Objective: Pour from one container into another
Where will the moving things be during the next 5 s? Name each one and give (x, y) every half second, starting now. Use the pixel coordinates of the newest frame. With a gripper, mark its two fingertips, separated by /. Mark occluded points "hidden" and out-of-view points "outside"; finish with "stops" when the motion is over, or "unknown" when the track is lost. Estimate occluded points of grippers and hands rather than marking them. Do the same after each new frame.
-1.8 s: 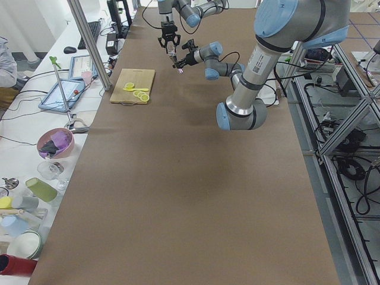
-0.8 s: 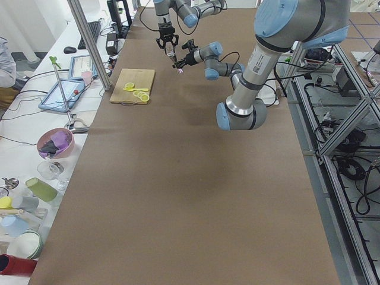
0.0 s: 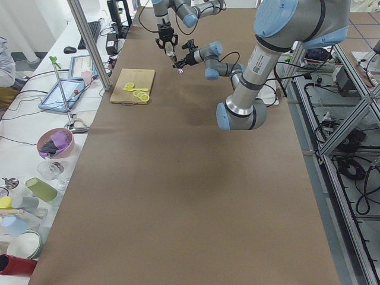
small clear glass: (169, 49) (169, 49) (170, 49) (170, 50) (170, 50) (171, 50) (171, 50) (170, 49) (169, 46) (168, 39) (169, 34)
steel jigger: (177, 65) (177, 65) (177, 65) (177, 65) (176, 66) (176, 66) (176, 66) (176, 66) (176, 66) (173, 67) (170, 75)
robot's left gripper: (174, 67)/(175, 66) (174, 67)/(175, 66) (174, 67)/(175, 66) (173, 67)/(175, 66) (173, 68)/(175, 67) (173, 69)/(174, 68) (173, 69)/(174, 68) (173, 69)/(174, 67) (173, 69)/(174, 68) (172, 70)/(173, 68) (167, 73)/(168, 71)
robot's right gripper: (174, 55)/(167, 56) (174, 54)/(167, 56) (175, 53)/(168, 55) (175, 53)/(168, 54) (175, 53)/(168, 55) (176, 55)/(169, 58) (176, 56)/(169, 58) (174, 54)/(167, 56) (174, 51)/(167, 52) (173, 45)/(166, 46) (173, 39)/(166, 40)

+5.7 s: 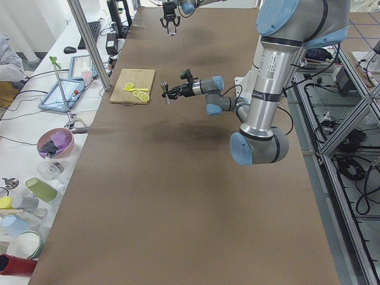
small clear glass: (172, 30) (170, 29) (172, 31) (174, 35) (177, 39) (181, 42) (185, 45) (190, 48) (192, 49) (194, 50) (196, 51)
steel jigger: (166, 93) (170, 114) (171, 128) (171, 138) (171, 148) (172, 147) (173, 144) (174, 141) (176, 142) (177, 144) (179, 147)
robot's left gripper: (163, 96)/(164, 95) (165, 117)/(166, 115) (168, 134)/(170, 132) (168, 147)/(169, 144) (167, 153)/(168, 150) (166, 147)/(167, 144) (167, 144)/(168, 142) (169, 144)/(169, 141) (171, 143)/(172, 141) (174, 146)/(174, 143) (175, 150)/(175, 147)
robot's right gripper: (176, 36)/(170, 37) (175, 35)/(169, 35) (175, 37)/(168, 37) (176, 38)/(170, 38) (181, 45)/(175, 44) (186, 49)/(181, 48) (192, 50)/(186, 50) (194, 54)/(188, 54) (196, 57)/(190, 56) (198, 57)/(192, 57) (200, 57)/(194, 57)

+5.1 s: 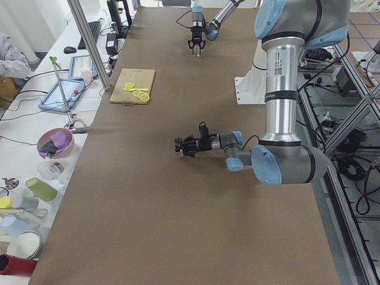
robot's left gripper: (175, 150)/(175, 147) (176, 150)/(176, 148) (177, 151)/(177, 148) (178, 153)/(179, 143) (184, 152)/(185, 139) (194, 150)/(195, 137) (194, 154)/(197, 140) (191, 169)/(194, 153) (192, 183)/(195, 165) (199, 187)/(202, 168) (196, 189)/(195, 169)
robot's right gripper: (200, 57)/(194, 57) (201, 57)/(195, 57) (202, 57)/(193, 57) (204, 56)/(193, 56) (204, 56)/(193, 56) (203, 56)/(192, 55) (200, 53)/(190, 53) (200, 51)/(189, 51) (195, 43)/(184, 42) (184, 28)/(174, 25) (173, 17)/(166, 11)

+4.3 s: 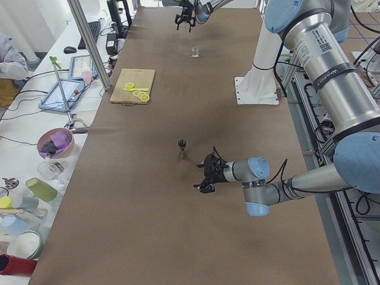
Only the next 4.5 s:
robot's left gripper: (195, 186)/(198, 167) (199, 187)/(200, 168) (195, 194)/(193, 174) (195, 215)/(195, 194) (187, 233)/(193, 211) (156, 221)/(166, 199) (148, 201)/(157, 180) (157, 197)/(161, 175) (170, 208)/(172, 185) (172, 212)/(174, 188)
robot's right gripper: (189, 34)/(178, 32) (176, 22)/(167, 16) (173, 13)/(169, 6) (180, 10)/(178, 4) (184, 11)/(184, 5) stops

